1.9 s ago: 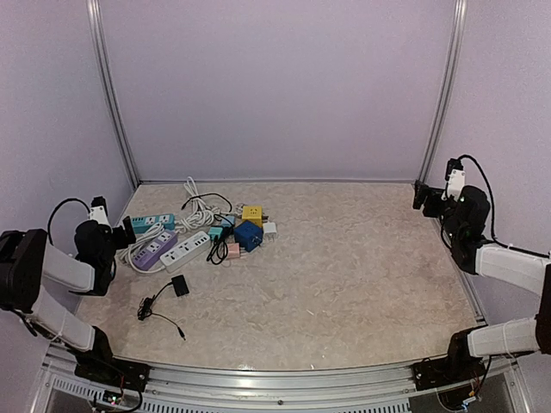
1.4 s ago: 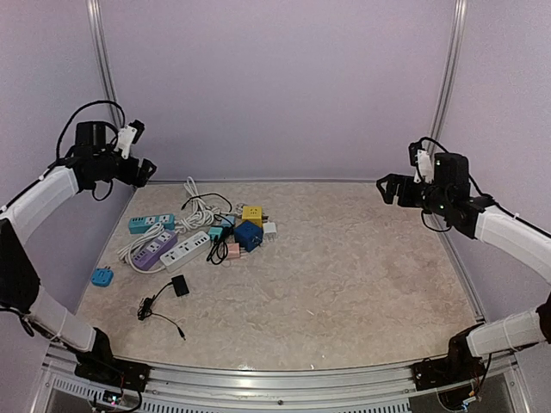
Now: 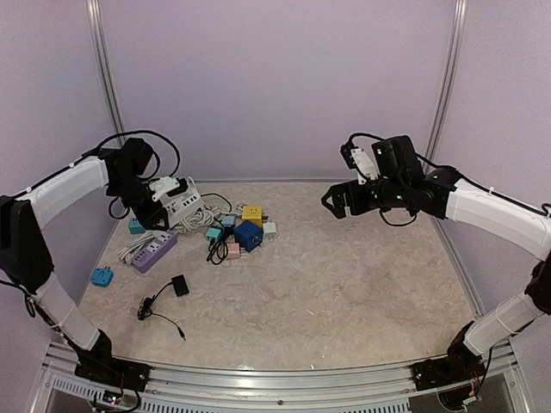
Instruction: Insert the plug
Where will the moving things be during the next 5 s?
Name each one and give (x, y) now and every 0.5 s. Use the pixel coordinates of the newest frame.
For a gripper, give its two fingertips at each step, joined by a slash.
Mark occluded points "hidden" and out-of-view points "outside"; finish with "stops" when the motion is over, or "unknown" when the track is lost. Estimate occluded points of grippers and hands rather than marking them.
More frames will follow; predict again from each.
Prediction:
white power strip: (178, 209) (216, 220) (227, 231) (232, 240) (246, 253) (270, 277) (288, 299) (289, 305) stops
black power adapter: (180, 286) (195, 295) (197, 298) stops
robot's left gripper: (160, 216)/(167, 227) (194, 219)/(196, 238) (206, 234)/(208, 252) (204, 242)/(205, 261) (210, 237)/(212, 256) (187, 225)/(195, 258) (154, 232)/(168, 258) (128, 234)/(146, 255) (125, 227)/(146, 247) (128, 228)/(148, 247) (129, 219)/(149, 238)
robot's right gripper: (321, 202)/(351, 192) (250, 180)/(270, 181) (250, 224)/(256, 228) (247, 234)/(253, 240) (245, 239)/(248, 244) (293, 286)/(298, 290) (308, 294)/(326, 306) (331, 251)/(363, 256) (244, 222)/(272, 212) (242, 246)/(261, 235) (245, 243)/(260, 234)

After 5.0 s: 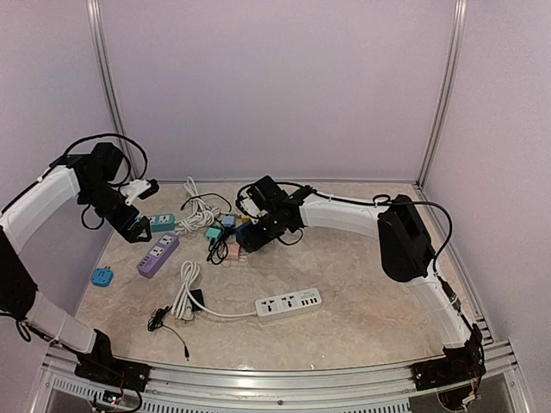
blue cube socket: (250, 237) (237, 216) (222, 196) (222, 191) (221, 189) (223, 191) (226, 178) (229, 163) (231, 163) (232, 163) (235, 165)
robot's left gripper: (129, 219)/(149, 238) (168, 154)/(180, 188) (189, 138)/(184, 193) (214, 168)/(205, 219) (213, 177)/(208, 219) (213, 185)/(213, 207) (215, 169)/(223, 188) (216, 159)/(230, 174) (214, 153)/(233, 182) (188, 135)/(177, 190) (218, 133)/(214, 187)
robot's right gripper: (245, 243)/(260, 234) (245, 177)/(256, 162) (231, 211)/(230, 189) (231, 208)/(230, 184) (229, 204)/(230, 180) (230, 210)/(230, 186) (224, 212)/(247, 165) (222, 184)/(242, 157) (217, 187)/(239, 160) (236, 178)/(246, 148) (236, 196)/(239, 163)

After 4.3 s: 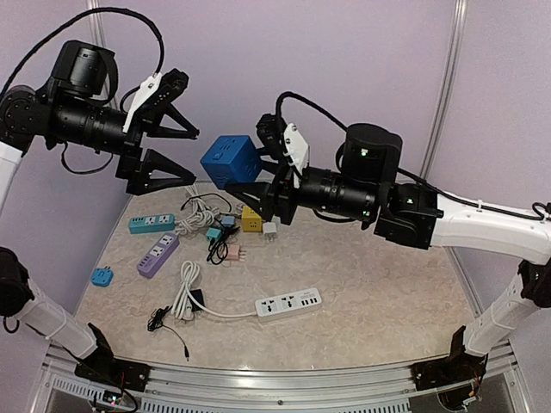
blue cube socket: (232, 163) (234, 165) (236, 167) (238, 167) (239, 174) (239, 183) (254, 218) (282, 271) (287, 289) (287, 291) (286, 286)
robot's left gripper: (197, 134)/(194, 179) (213, 135)/(203, 196) (227, 142)/(224, 186) (229, 154)/(227, 183) (229, 162)/(234, 191) (228, 168)/(232, 197) (226, 170)/(231, 214) (194, 218)/(207, 250) (251, 258)/(263, 289) (258, 266)/(269, 297) (255, 266)/(266, 297)
robot's right gripper: (226, 186)/(242, 158) (235, 192)/(239, 159) (238, 195)/(242, 163) (238, 196)/(243, 161) (241, 190)/(256, 144) (236, 201)/(247, 164) (241, 200)/(246, 175) (287, 290)/(285, 271) (292, 293)/(290, 275) (292, 299)/(289, 281) (292, 299)/(288, 281)

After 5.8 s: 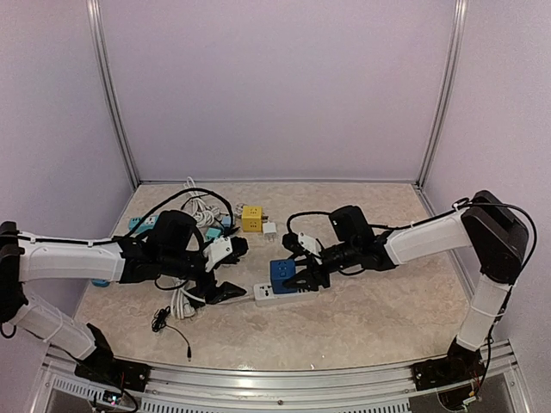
pink charger plug: hidden (233, 252) (233, 252) (233, 252) (233, 252) (233, 252) (233, 252) (237, 251) (242, 243) (260, 243) (262, 244)
robot's left gripper: (237, 261)/(244, 292) (241, 262)/(242, 297) (244, 254)/(249, 288) (223, 238)/(235, 272) (165, 189)/(185, 217) (186, 224)/(193, 249) (237, 223)/(232, 248) (239, 239)/(233, 258) (236, 247)/(234, 254) (227, 236)/(227, 236) (230, 223)/(231, 231)
robot's right gripper: (287, 285)/(288, 267) (293, 293)/(293, 275) (290, 291)/(292, 274) (295, 288)/(304, 259) (291, 218)/(312, 197) (301, 228)/(327, 221) (305, 234)/(331, 228) (303, 242)/(329, 236) (303, 243)/(329, 236) (302, 227)/(329, 222) (289, 223)/(312, 220)

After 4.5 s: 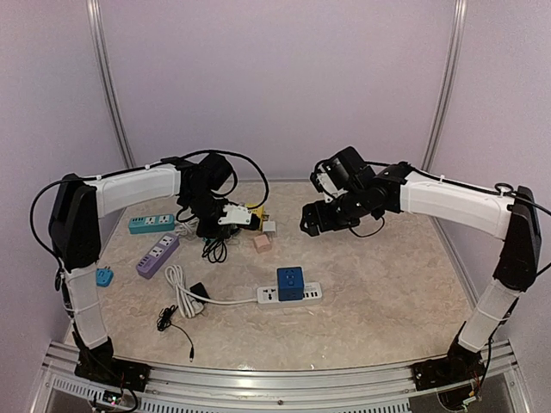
pink charger plug: (262, 244) (262, 244) (262, 244) hidden (270, 208) (256, 196) (248, 204) (250, 204) (246, 193) (244, 168) (249, 162)
robot's left gripper: (227, 237)/(227, 238) (228, 222)/(230, 230) (207, 221)/(212, 229) (209, 215)/(215, 223) (209, 208)/(219, 219) (222, 170)/(230, 190) (230, 186)/(238, 196) (243, 201)/(246, 203) (240, 201)/(243, 205) (235, 160)/(235, 168) (245, 166)/(244, 175)
robot's right gripper: (303, 226)/(330, 221) (287, 224)/(310, 222) (246, 242)/(269, 234) (261, 248)/(277, 241) (271, 247)/(280, 242) (254, 205)/(265, 192) (245, 209)/(255, 193) (244, 208)/(255, 192) (237, 223)/(265, 182) (267, 175)/(279, 155) (251, 169)/(252, 161)

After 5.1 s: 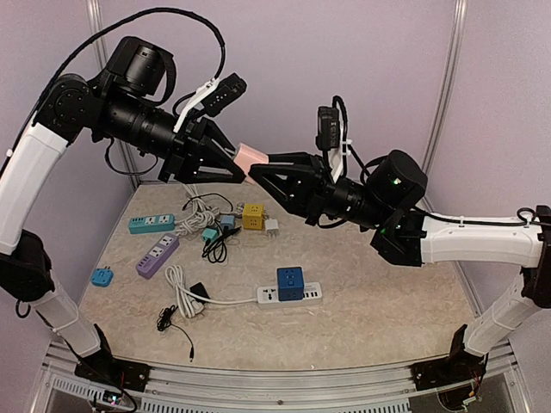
pink charger plug: (251, 163) (251, 169) (267, 217) (269, 235) (271, 229) (275, 215) (281, 183) (281, 188) (283, 212) (285, 236) (287, 257)
robot's left gripper: (245, 167)/(244, 176) (243, 160)/(239, 197) (219, 196)/(221, 236) (244, 195)/(243, 245) (269, 223)/(269, 243) (269, 213)/(270, 225) (276, 181)/(277, 193) (277, 181)/(278, 193) (273, 178)/(275, 194) (210, 195)/(230, 228) (156, 224)/(183, 241)
robot's right gripper: (252, 170)/(252, 162) (254, 174)/(257, 167) (273, 235)/(276, 224) (277, 244)/(277, 231) (277, 241)/(278, 228) (289, 237)/(293, 196) (300, 196)/(298, 170) (289, 191)/(290, 165) (285, 184)/(285, 173) (286, 228)/(288, 219) (288, 261)/(288, 252)

